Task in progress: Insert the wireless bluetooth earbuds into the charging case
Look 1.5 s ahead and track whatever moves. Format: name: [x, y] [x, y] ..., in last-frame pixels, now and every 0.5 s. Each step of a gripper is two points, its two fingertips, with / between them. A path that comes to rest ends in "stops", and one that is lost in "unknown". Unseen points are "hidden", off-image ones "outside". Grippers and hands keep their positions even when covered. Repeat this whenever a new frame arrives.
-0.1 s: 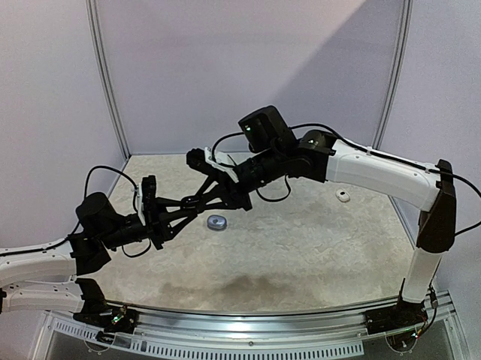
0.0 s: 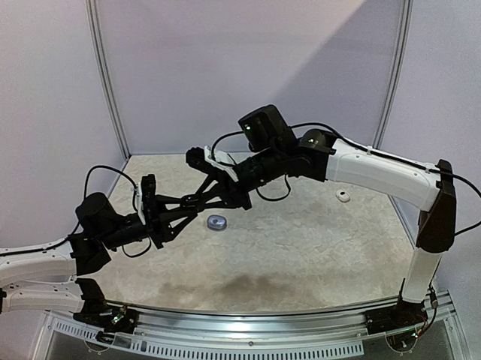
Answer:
black charging case: [192, 201] [226, 207] [261, 213] [277, 217]
robot's left gripper: [192, 201]/[196, 211] [179, 182]/[197, 209] [176, 180]/[195, 206] [148, 181]/[174, 190]
robot's right gripper: [197, 206]/[197, 198] [258, 183]/[262, 181] [269, 214]/[281, 215] [279, 184]/[301, 180]

